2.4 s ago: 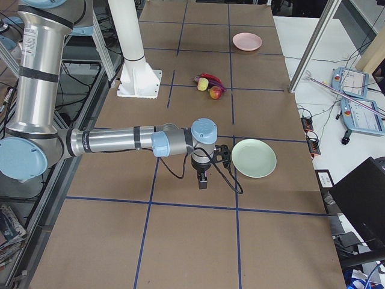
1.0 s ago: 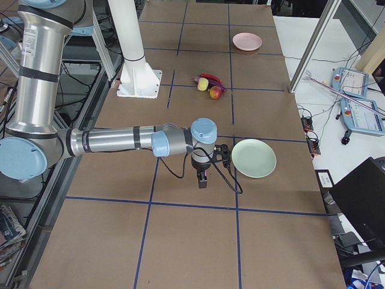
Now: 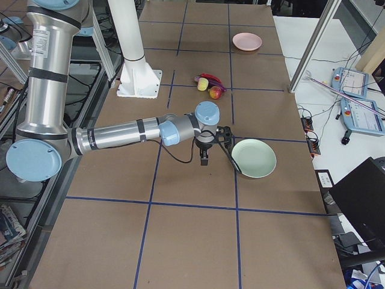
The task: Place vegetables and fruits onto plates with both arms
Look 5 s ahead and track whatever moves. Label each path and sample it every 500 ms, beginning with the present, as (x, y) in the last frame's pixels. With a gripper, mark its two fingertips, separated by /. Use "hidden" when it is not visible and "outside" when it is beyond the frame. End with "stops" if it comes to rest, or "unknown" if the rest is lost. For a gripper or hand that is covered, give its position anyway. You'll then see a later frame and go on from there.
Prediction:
yellow peach: (203, 84) (203, 84) (203, 84) (203, 84) (203, 84) (203, 84) (203, 83) (210, 86) (227, 94) (237, 114) (244, 139)
robot's left gripper: outside outside outside outside/(207, 0) outside/(208, 2) outside/(208, 2) outside/(208, 2) outside/(209, 2) (220, 7)/(218, 10) (225, 31)/(224, 34) (221, 55)/(219, 59)
robot's right gripper: (203, 145)/(203, 163) (211, 102)/(209, 117) (206, 74)/(201, 86) (207, 69)/(201, 79) (204, 74)/(198, 83) (205, 78)/(199, 87) (205, 79)/(199, 89) (208, 72)/(204, 80) (227, 82)/(225, 91) (247, 120)/(249, 129) (258, 156)/(261, 165)

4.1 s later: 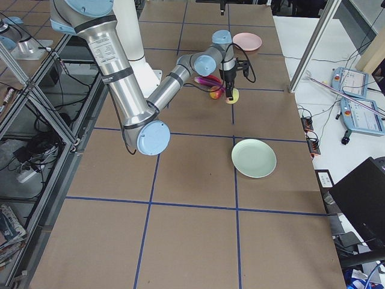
yellow peach: (232, 96) (239, 121) (246, 146) (252, 168) (250, 166) stops
red chili pepper: (211, 78) (211, 78) (211, 78) (211, 78) (211, 78) (214, 75) (234, 56) (248, 42) stops
robot's left gripper: (222, 12)/(221, 16) (224, 37)/(223, 41) (218, 61)/(216, 66) (211, 70)/(208, 76) (208, 75)/(206, 79) (208, 76)/(207, 78) (228, 60)/(228, 61) (244, 38)/(244, 40) (244, 35)/(245, 37) (244, 32)/(245, 39) (245, 33)/(247, 39)
robot's right gripper: (233, 92)/(232, 101) (252, 131)/(254, 140) (257, 161)/(260, 170) (252, 158)/(256, 172) (253, 152)/(257, 166) (252, 140)/(255, 154) (238, 106)/(235, 120) (220, 88)/(215, 100) (214, 85)/(209, 96) stops

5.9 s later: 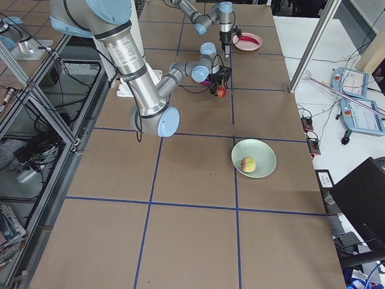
red-yellow pomegranate: (220, 92) (239, 104) (251, 121) (258, 142) (263, 155) (269, 161) stops
purple eggplant: (211, 83) hidden hidden (211, 83) (214, 81) (219, 78) (235, 60) (253, 40) stops
robot's left gripper: (223, 56)/(226, 60) (209, 69)/(208, 74) (205, 73)/(203, 80) (203, 75)/(200, 83) (202, 78)/(199, 84) (207, 77)/(206, 80) (227, 53)/(227, 56) (242, 38)/(243, 40) (244, 36)/(245, 40) (243, 25)/(243, 31) (243, 3)/(240, 9)
robot's right gripper: (220, 88)/(216, 96) (237, 96)/(235, 104) (253, 123)/(253, 132) (258, 145)/(259, 153) (258, 145)/(259, 156) (258, 135)/(259, 147) (251, 120)/(250, 133) (242, 110)/(239, 123) (239, 109)/(236, 123) (236, 121)/(234, 136) (232, 148)/(232, 165)

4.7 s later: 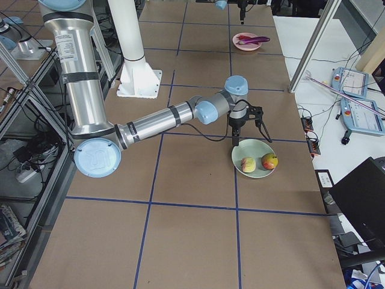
robot's left gripper: (242, 17)/(241, 23) outside outside outside outside outside outside outside stops
robot's right gripper: (237, 131)/(236, 146) (224, 159)/(225, 177) (212, 163)/(212, 183) (200, 162)/(199, 181) (190, 169)/(190, 189) (190, 169)/(189, 189) (189, 169)/(188, 190) stops

